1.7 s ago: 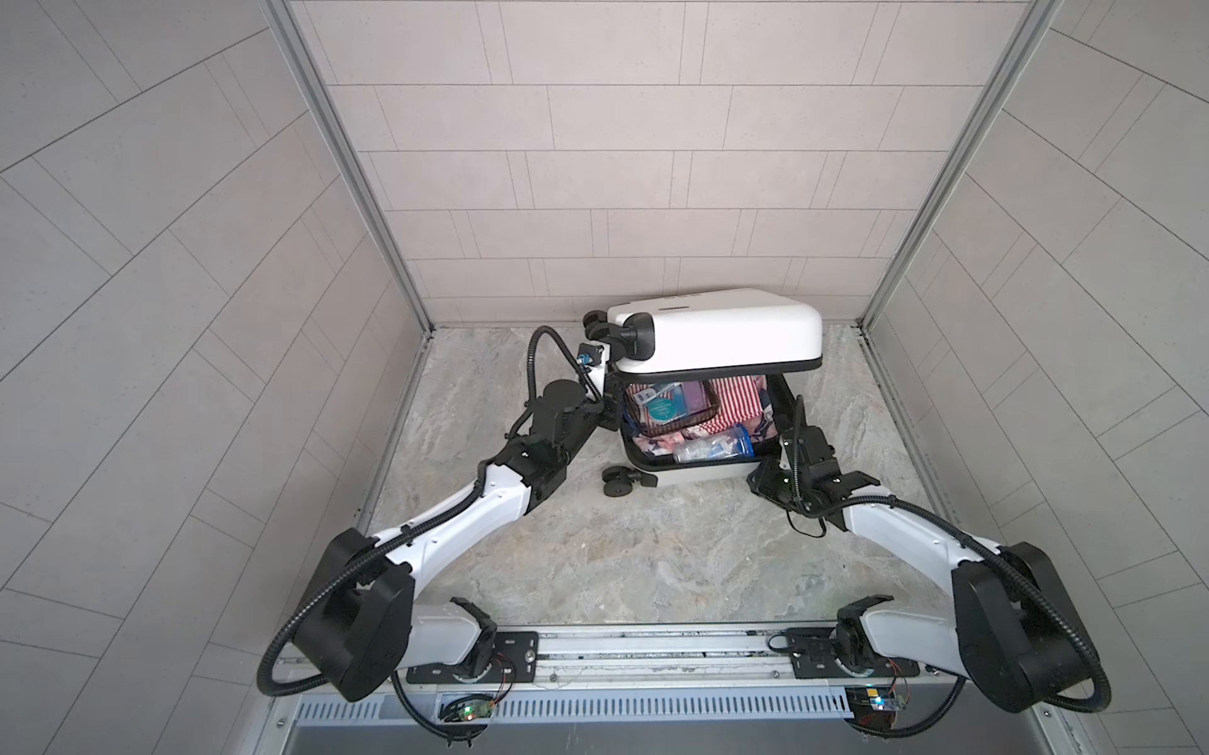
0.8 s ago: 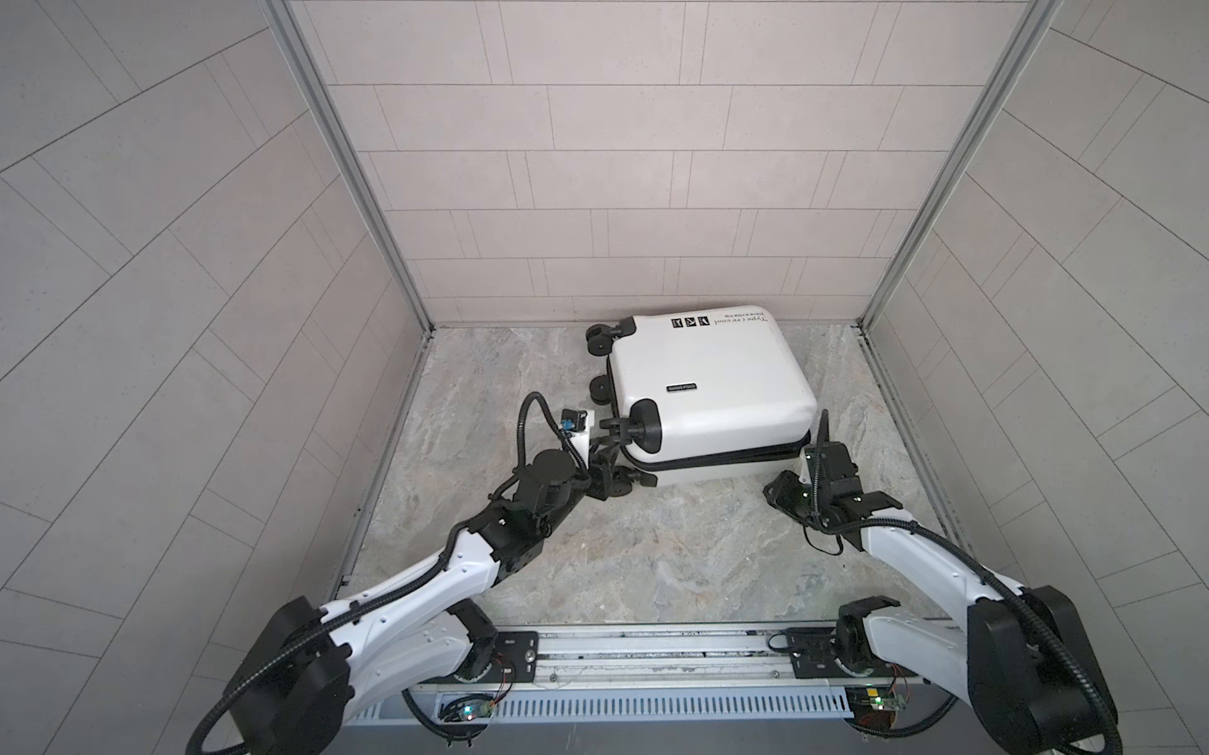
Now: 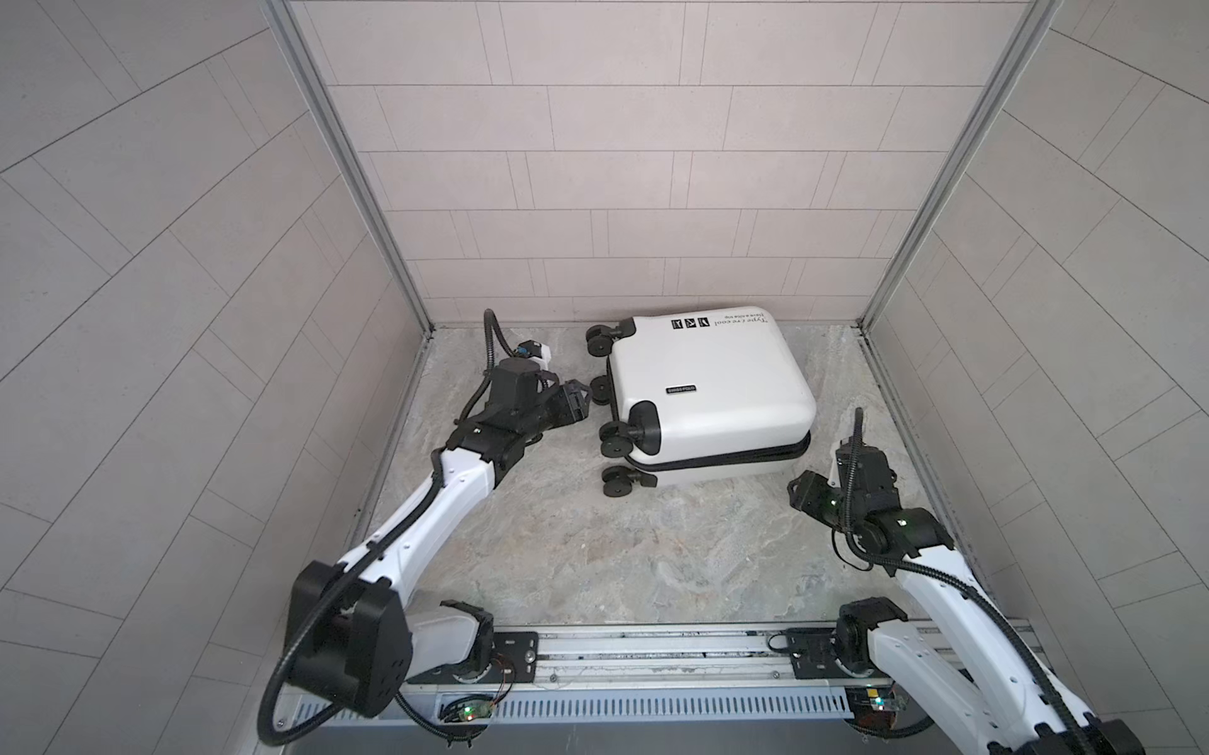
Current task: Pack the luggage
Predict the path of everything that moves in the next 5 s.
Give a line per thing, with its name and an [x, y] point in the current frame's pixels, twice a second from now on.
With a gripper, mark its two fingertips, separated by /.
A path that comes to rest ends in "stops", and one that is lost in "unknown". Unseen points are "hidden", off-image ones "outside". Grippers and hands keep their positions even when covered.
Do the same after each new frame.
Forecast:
white wheeled suitcase: [707, 393] [707, 393] [706, 392] [703, 388] [706, 385] [714, 387] [722, 391] [705, 379] [695, 376] stops
left gripper: [591, 393]/[587, 406] [588, 349]/[584, 359] [588, 324]/[584, 333] [596, 368]/[592, 383] [599, 381]/[597, 400] [606, 400]/[604, 419] [618, 428]/[618, 442] [610, 447]/[604, 457] [597, 430]/[593, 442] [586, 411]/[584, 425] [594, 394]/[589, 407]
right gripper: [788, 491]/[795, 481] [779, 481]/[787, 472] [772, 472]/[780, 463] [771, 465]/[778, 455] [773, 456]/[780, 446] [780, 447]/[788, 434] [786, 444]/[793, 430] [765, 428]/[773, 415] [760, 426]/[767, 413] stops

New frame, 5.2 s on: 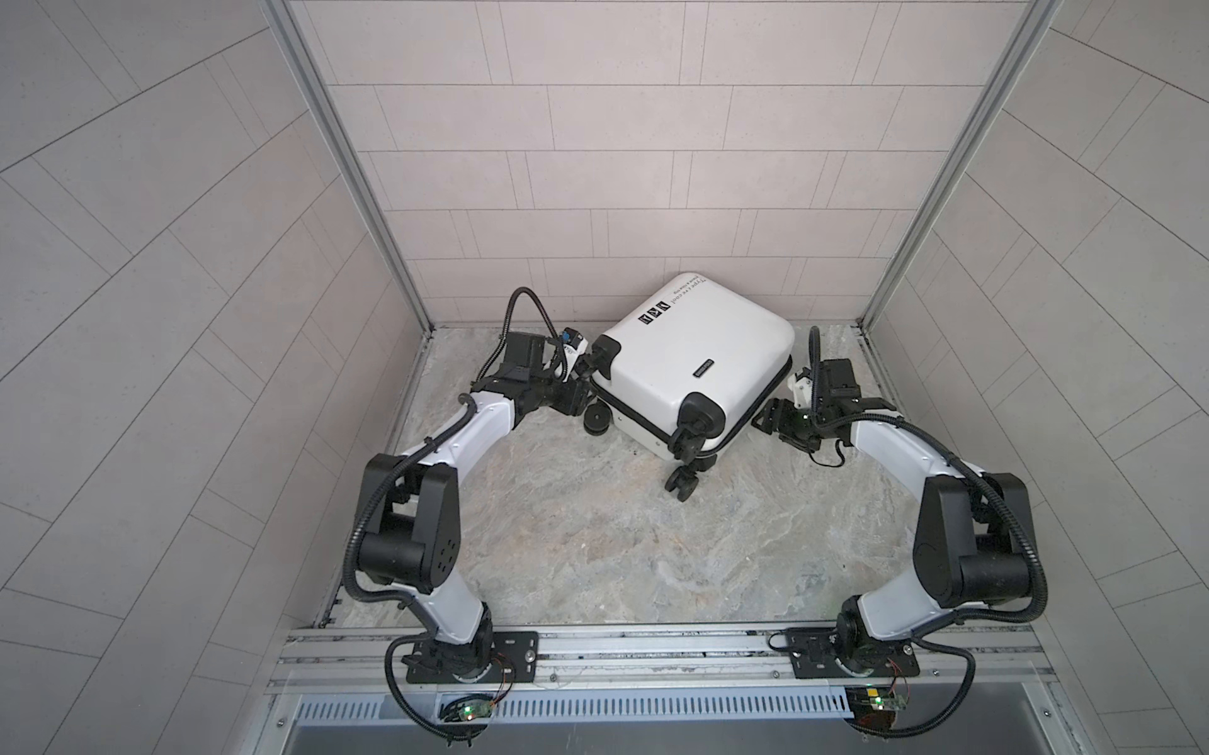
white wheeled suitcase: [688, 374] [691, 374] [691, 374] [691, 374] [691, 374] [691, 374] [691, 381] [680, 396] [669, 389] [655, 392] [652, 393]
left gripper: [597, 387]/[591, 400] [597, 387]/[591, 400] [591, 389]/[586, 400] [599, 380]/[593, 391] [603, 375]/[597, 386] [603, 374]/[597, 385] [604, 394]/[599, 406] [606, 432]/[603, 445] [612, 445]/[608, 455] [612, 460]/[608, 471] [607, 462]/[603, 475]
right gripper: [752, 425]/[761, 411] [752, 425]/[761, 411] [752, 425]/[761, 411] [752, 425]/[761, 411] [752, 423]/[761, 409] [756, 419]/[763, 406] [765, 408]/[773, 394] [765, 393]/[769, 377] [748, 366]/[750, 353] [731, 366]/[733, 353] [750, 408]/[758, 397]

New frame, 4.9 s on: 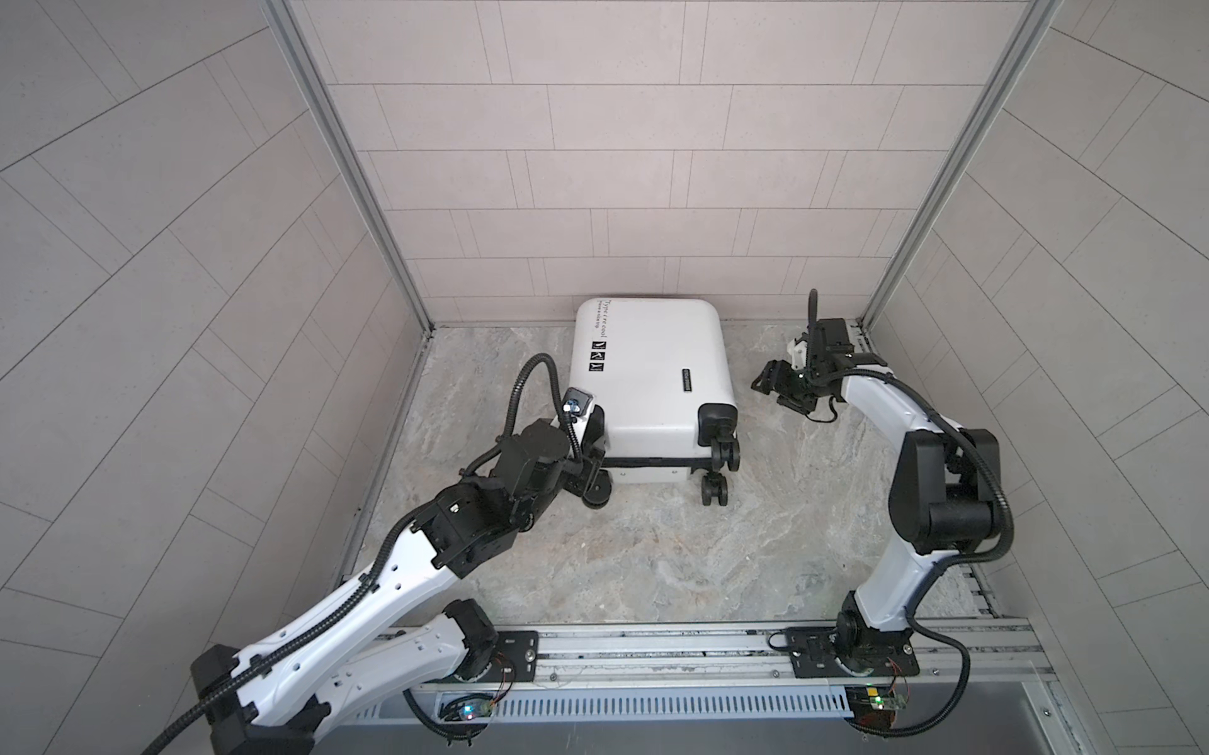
white wheeled suitcase: [652, 393] [652, 393] [652, 393] [652, 393] [652, 393] [652, 393] [656, 393] [656, 393] [656, 393] [662, 388] [673, 381]
left gripper: [606, 464]/[603, 478] [608, 451]/[604, 464] [612, 455]/[608, 468] [612, 456]/[608, 469] [612, 457]/[608, 470] [612, 457]/[608, 470] [612, 457]/[608, 470] [558, 430]/[561, 447] [540, 418]/[546, 434] [571, 426]/[574, 438] [608, 435]/[609, 445]
right gripper: [752, 387]/[759, 376] [744, 493]/[752, 483] [707, 496]/[712, 485] [700, 491]/[709, 480] [700, 488]/[710, 477] [707, 487]/[717, 474] [723, 491]/[733, 472] [735, 502]/[730, 474] [731, 490]/[726, 463] [733, 459]/[733, 436] [749, 432]/[749, 409]

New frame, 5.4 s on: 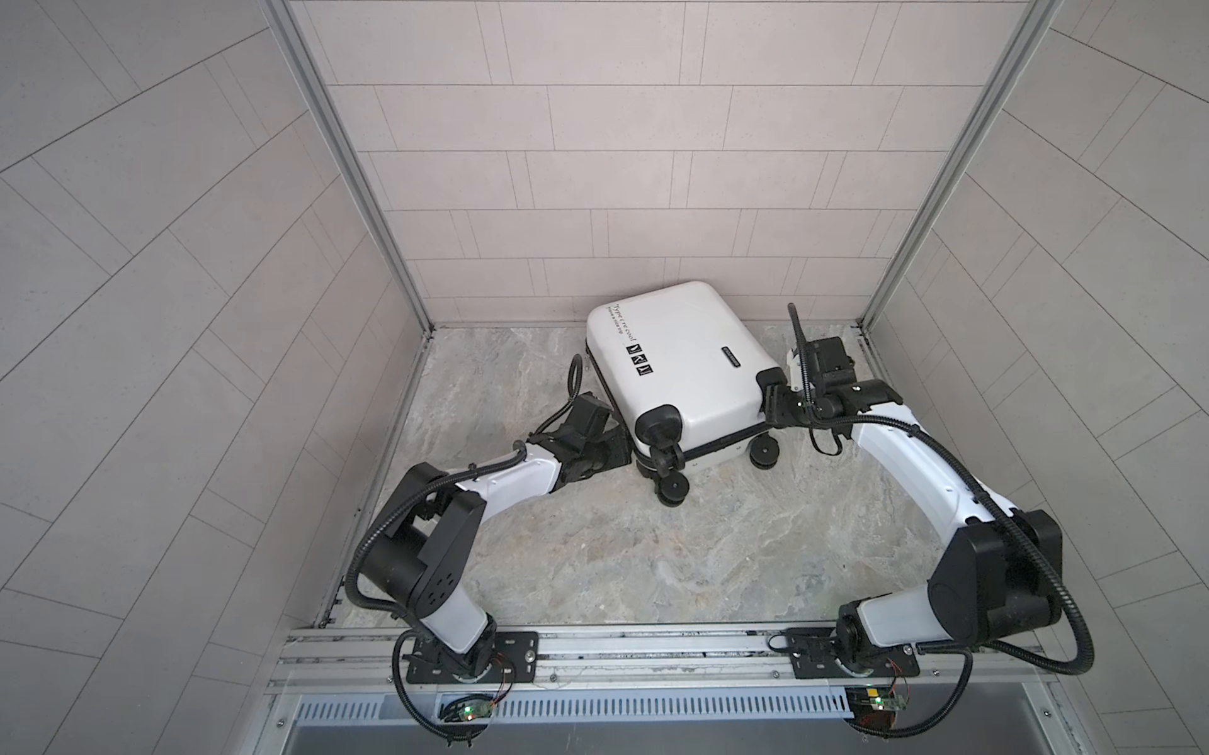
left gripper: [637, 442]/[637, 451] [629, 435]/[626, 444] [621, 444]/[617, 454] [617, 454]/[614, 462] [620, 453]/[620, 459] [624, 445]/[632, 452] [642, 440]/[656, 451] [642, 438]/[656, 449] stops
right gripper: [761, 410]/[761, 387] [765, 403]/[765, 384] [704, 439]/[702, 419] [652, 467]/[654, 446] [644, 468]/[652, 447] [649, 469]/[657, 449] [665, 472]/[674, 453] [674, 474]/[686, 455] stops

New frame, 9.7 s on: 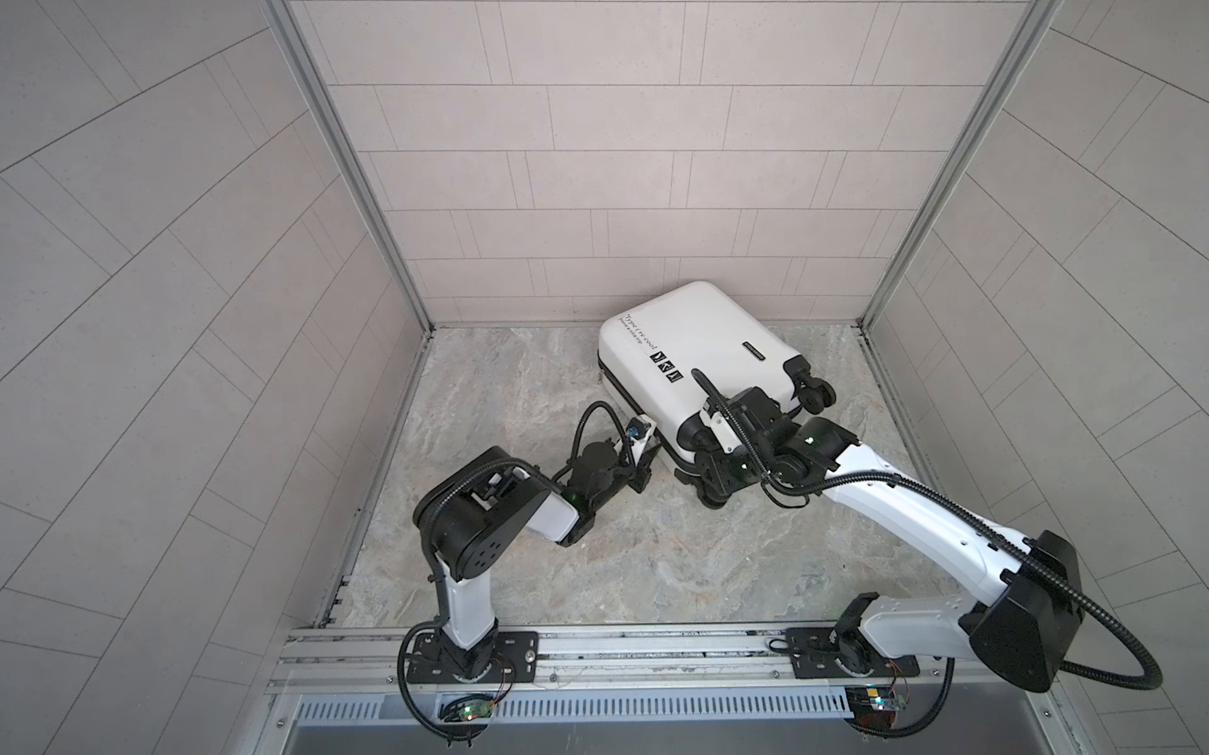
left gripper: [652, 436]/[663, 445] [656, 438]/[661, 444] [657, 439]/[661, 444] [657, 440]/[661, 444] [657, 441]/[661, 445] [658, 443]/[662, 447] [663, 446]/[666, 450] [668, 451]/[672, 455] [674, 459]/[678, 463] [684, 471]/[688, 475] [701, 481]/[705, 485]

